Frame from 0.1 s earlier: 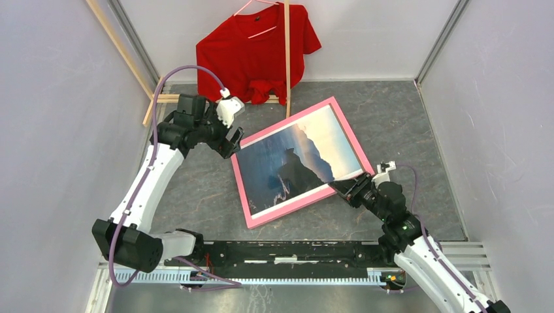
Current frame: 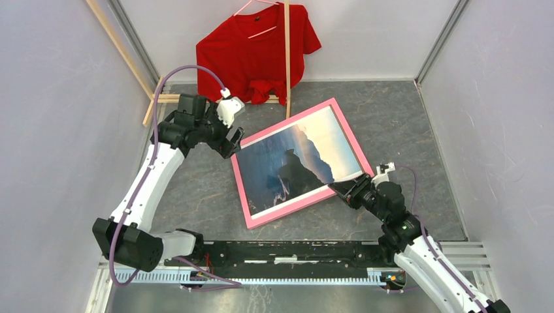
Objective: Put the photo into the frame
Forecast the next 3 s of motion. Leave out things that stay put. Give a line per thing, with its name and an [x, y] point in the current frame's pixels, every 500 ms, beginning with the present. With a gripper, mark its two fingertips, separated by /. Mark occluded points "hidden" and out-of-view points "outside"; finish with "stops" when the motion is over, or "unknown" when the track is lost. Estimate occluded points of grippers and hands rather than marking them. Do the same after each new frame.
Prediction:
pink picture frame with coastal photo: [297, 163] [296, 167] [295, 172] stops
robot's left gripper: [223, 131]/[239, 148] [226, 132]/[241, 148] [226, 131]/[241, 149] [221, 132]/[237, 147] [205, 139]/[224, 149] [204, 146]/[224, 149] [204, 153]/[224, 157]
robot's right gripper: [330, 185]/[332, 188] [329, 196]/[331, 200] [325, 196]/[335, 211] [321, 203]/[337, 215] [342, 142]/[363, 149] [383, 162]/[407, 171] [383, 158]/[408, 165]

